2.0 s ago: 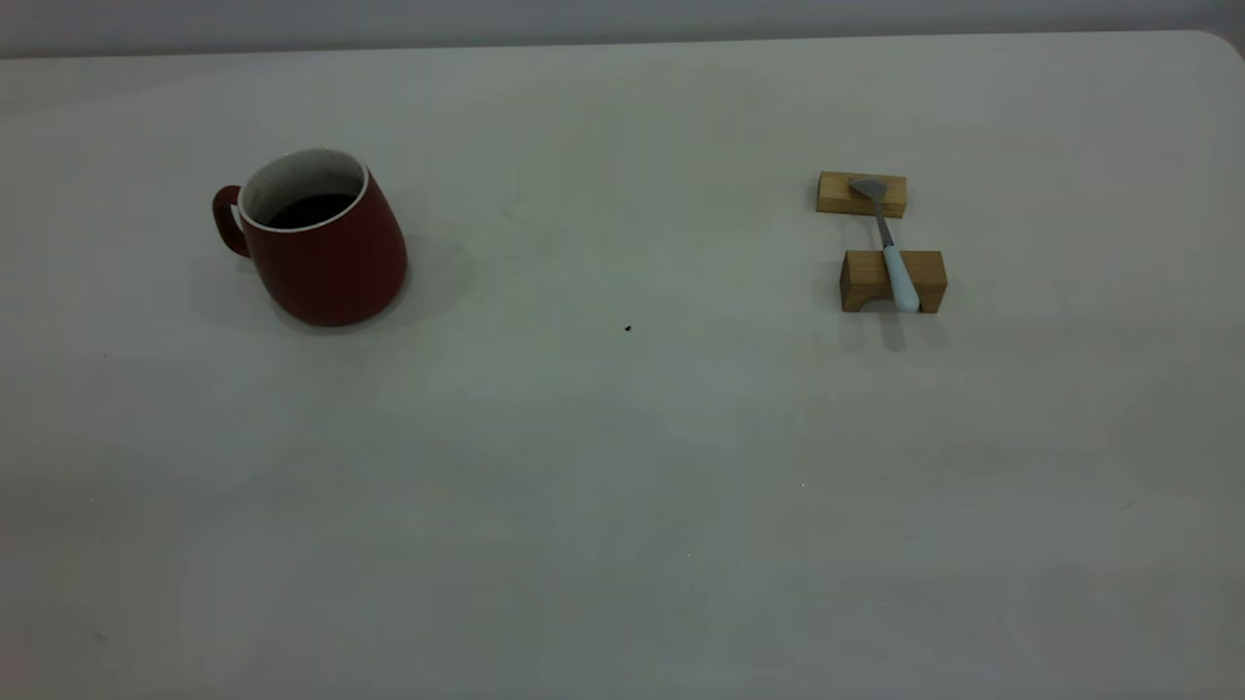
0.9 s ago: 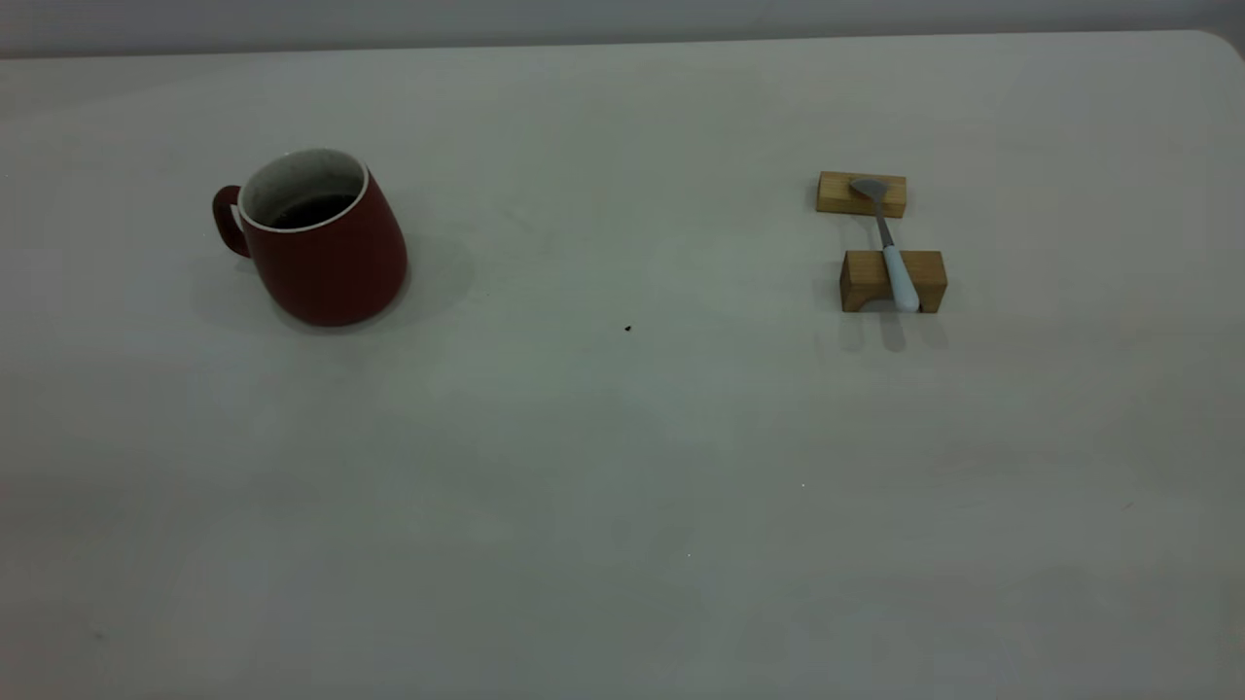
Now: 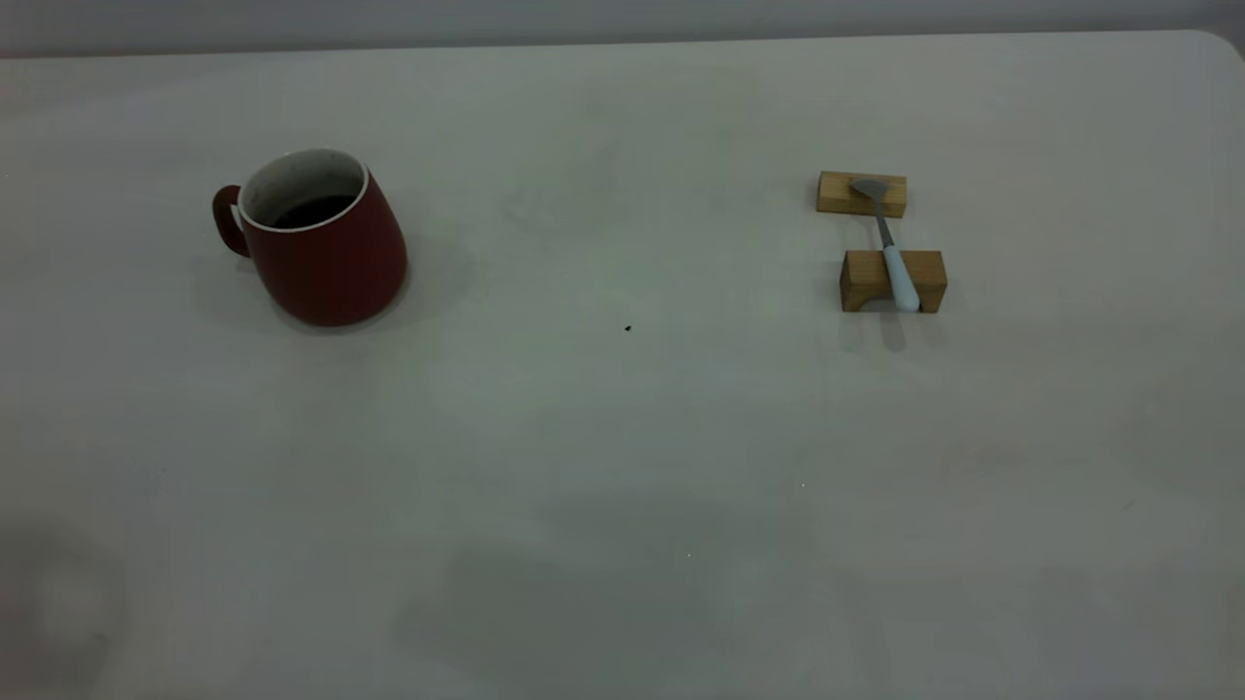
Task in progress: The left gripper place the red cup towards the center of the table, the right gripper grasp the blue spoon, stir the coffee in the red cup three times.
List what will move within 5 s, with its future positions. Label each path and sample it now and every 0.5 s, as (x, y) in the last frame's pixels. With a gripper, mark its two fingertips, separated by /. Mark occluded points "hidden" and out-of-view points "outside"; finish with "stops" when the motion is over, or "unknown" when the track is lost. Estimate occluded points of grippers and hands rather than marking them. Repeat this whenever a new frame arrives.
red cup of coffee: (317, 237) (317, 237) (317, 237) (317, 237) (317, 237) (317, 237) (331, 237) (403, 250) (490, 274) (518, 290) (516, 292)
robot's left gripper: outside outside (99, 36)/(94, 101) (169, 131)/(143, 194) (221, 169)/(193, 230) (241, 154)/(216, 216) (245, 195)/(233, 226) (326, 221)/(319, 242) (437, 246)/(432, 269) (424, 259)/(412, 299) (392, 77)/(404, 141)

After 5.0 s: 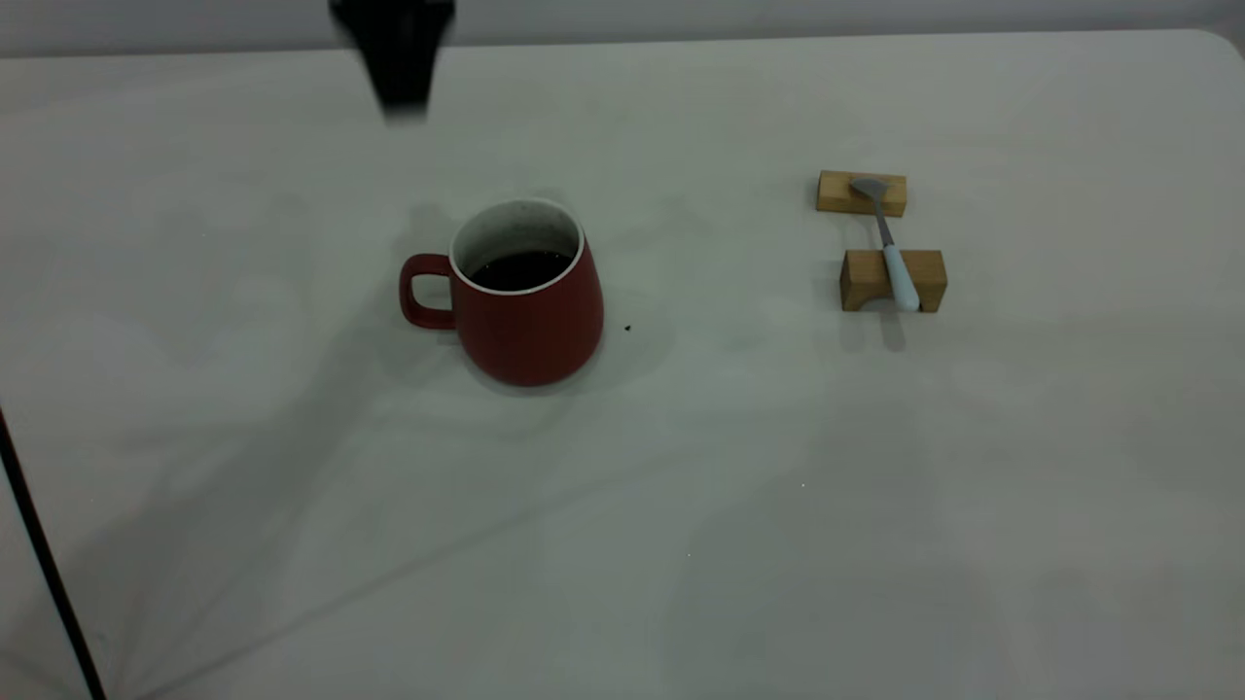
robot's left gripper: (385, 41)/(403, 103) outside outside outside outside outside stops
robot's right gripper: outside outside outside outside outside outside outside outside outside outside (978, 220)/(1072, 209)

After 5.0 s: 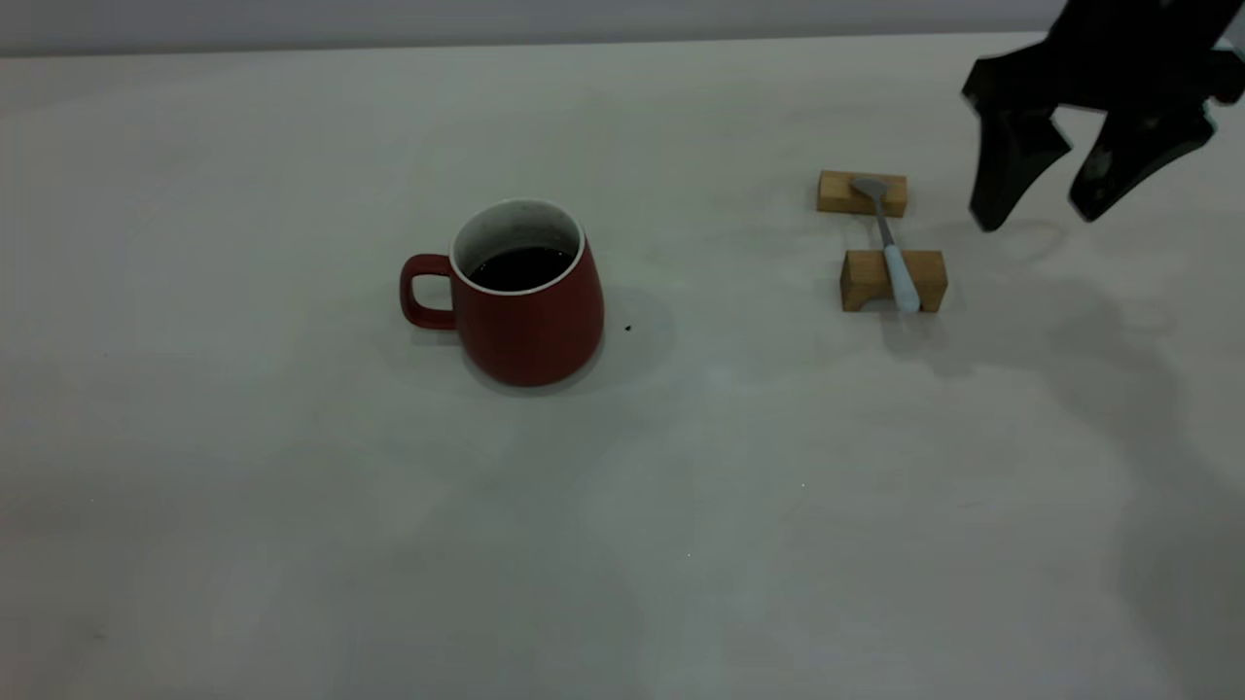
blue-handled spoon: (889, 245) (889, 245) (889, 245) (889, 245) (877, 241) hidden (475, 109) (496, 161) (523, 200) (527, 215) (512, 211)
robot's right gripper: (985, 213)/(1080, 202) (901, 298)/(988, 278) (865, 314)/(948, 293) (888, 309)/(925, 301) (862, 185)/(883, 185) outside outside (431, 44)/(425, 61) (429, 123)/(424, 138) (451, 132)/(445, 144) (491, 125)/(487, 139)

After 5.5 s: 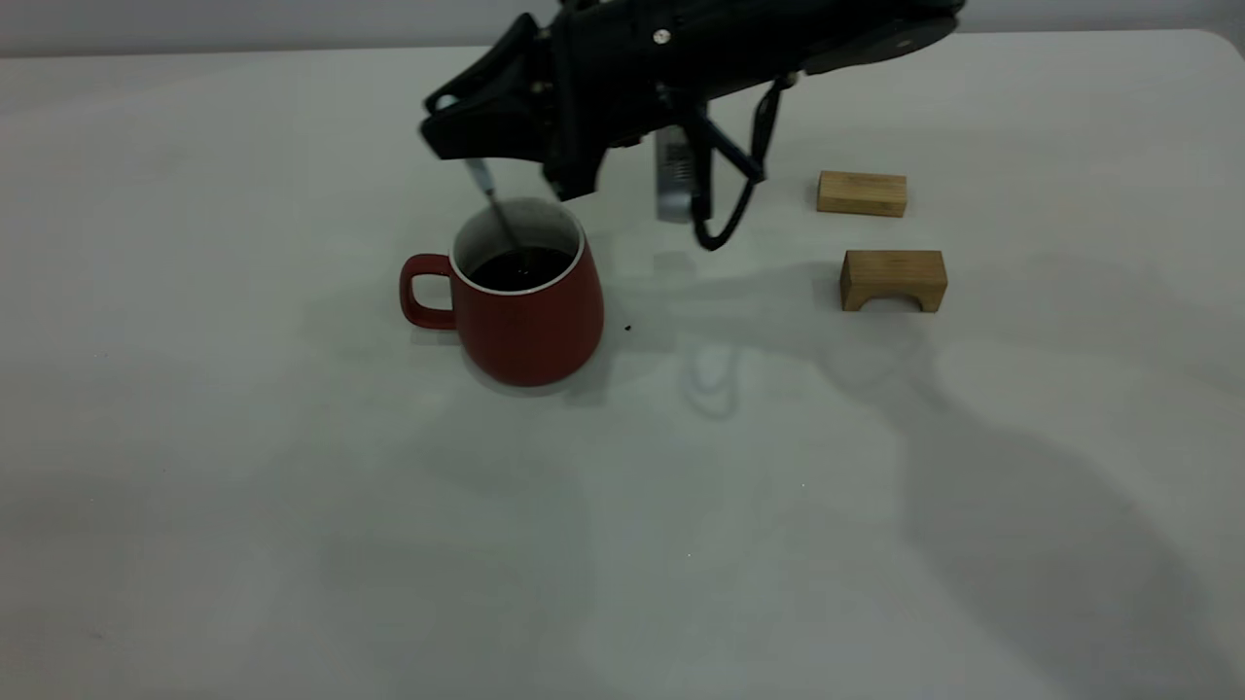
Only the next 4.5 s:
blue-handled spoon: (496, 206) (500, 211) (504, 216) (513, 239) (494, 286) stops
robot's right gripper: (440, 118)/(437, 135) (459, 154)/(456, 168) (443, 126)/(443, 145) (456, 173)/(459, 192) (471, 187)/(496, 254) outside outside outside outside outside

